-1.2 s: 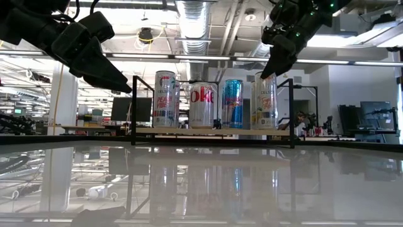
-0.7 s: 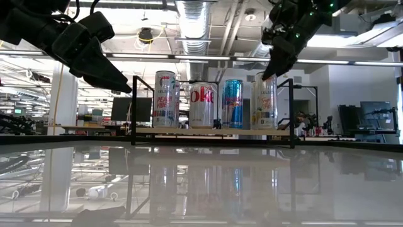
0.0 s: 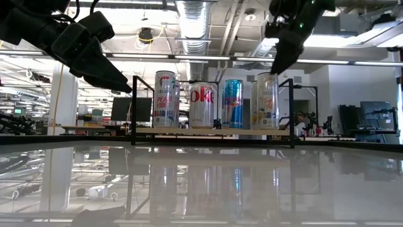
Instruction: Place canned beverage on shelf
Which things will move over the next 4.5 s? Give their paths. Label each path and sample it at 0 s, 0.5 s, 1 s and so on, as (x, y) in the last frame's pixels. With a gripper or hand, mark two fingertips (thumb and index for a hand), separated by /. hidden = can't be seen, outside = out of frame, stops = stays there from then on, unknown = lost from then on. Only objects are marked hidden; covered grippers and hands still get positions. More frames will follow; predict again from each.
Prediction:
human hand: outside outside outside outside outside (375, 139)/(372, 143) (365, 142)/(364, 146) (365, 145)/(366, 151) (384, 149)/(387, 156) outside
robot's left gripper: (132, 87)/(127, 80) (134, 71)/(127, 60) (123, 35)/(108, 13) (116, 55)/(101, 35) (101, 60)/(84, 44) (99, 58)/(83, 46) (92, 53)/(91, 53) stops
robot's right gripper: (270, 74)/(272, 78) (265, 33)/(265, 45) (296, 2)/(283, 24) (313, 29)/(295, 47) (308, 47)/(302, 54) (304, 64)/(303, 65) (302, 77)/(302, 78) (304, 86)/(304, 86) stops

